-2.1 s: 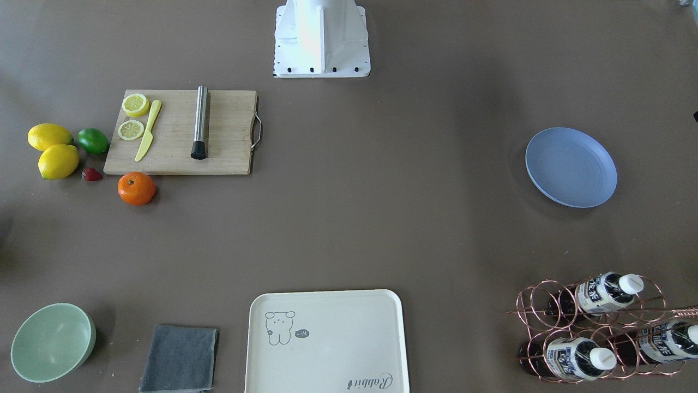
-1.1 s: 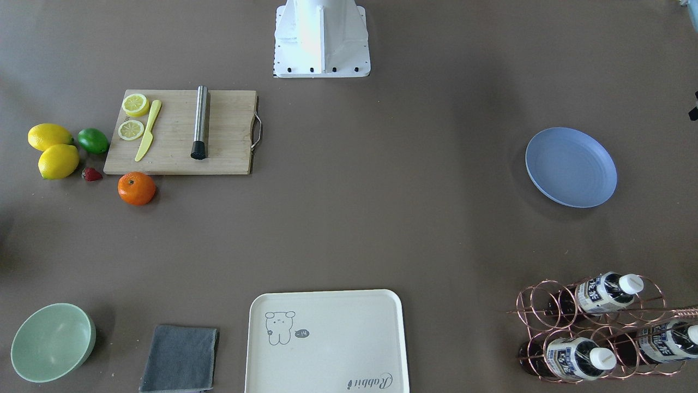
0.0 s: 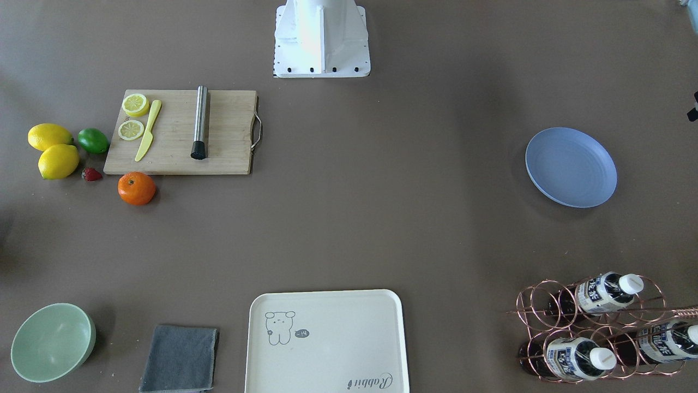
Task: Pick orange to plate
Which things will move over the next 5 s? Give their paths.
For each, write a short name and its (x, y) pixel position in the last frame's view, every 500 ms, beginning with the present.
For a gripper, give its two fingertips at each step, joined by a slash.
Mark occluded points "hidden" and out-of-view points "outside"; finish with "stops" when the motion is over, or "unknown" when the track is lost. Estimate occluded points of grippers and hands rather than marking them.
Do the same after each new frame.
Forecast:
blue plate: (571, 167) (571, 167) (571, 167) (571, 167) (571, 167) (571, 167) (556, 170) (541, 172) (508, 173) (430, 171) (351, 169)
robot's left gripper: outside/(692, 118) outside/(691, 122) (697, 154)/(661, 148) (655, 168)/(624, 162) (641, 172)/(612, 166) (627, 177)/(602, 171) (612, 178)/(604, 176) (593, 177)/(591, 177) (513, 167)/(512, 167) (404, 162)/(403, 162) (367, 157)/(365, 157)
robot's right gripper: outside outside outside outside outside outside outside outside (23, 169)/outside (104, 177)/(56, 190) (136, 178)/(92, 191)

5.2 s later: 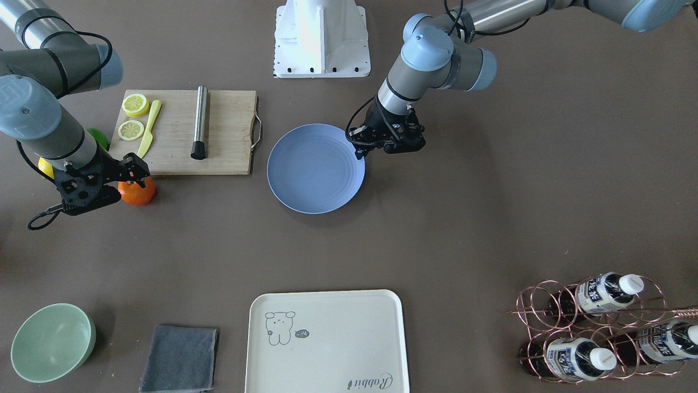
orange: (136, 188) (136, 188) (138, 188) (164, 184) (190, 181) (240, 172) (287, 161) (315, 155) stops
robot's left gripper: (360, 157)/(359, 157) (358, 157)/(357, 157) (357, 156)/(356, 156) (361, 154)/(351, 156) (377, 153)/(349, 155) (446, 170)/(417, 172) (507, 181)/(478, 182) (514, 181)/(484, 183) (515, 181)/(485, 183) (546, 178)/(515, 179) (658, 166)/(623, 161)
robot's right gripper: (142, 186)/(100, 199) (152, 193)/(111, 205) (157, 190)/(118, 200) (158, 188)/(120, 197) (172, 183)/(140, 192) (259, 169)/(227, 176) (329, 156)/(299, 161) (331, 159)/(302, 163) (331, 161)/(299, 165) (309, 172)/(269, 176) (150, 193)/(103, 204)

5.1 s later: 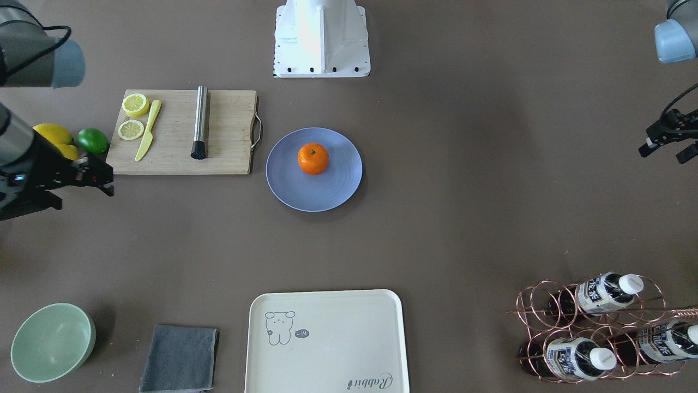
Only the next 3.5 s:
robot's left gripper: (676, 161)/(641, 155) outside/(691, 124) outside outside stops
robot's right gripper: (113, 193)/(65, 206) outside outside outside stops

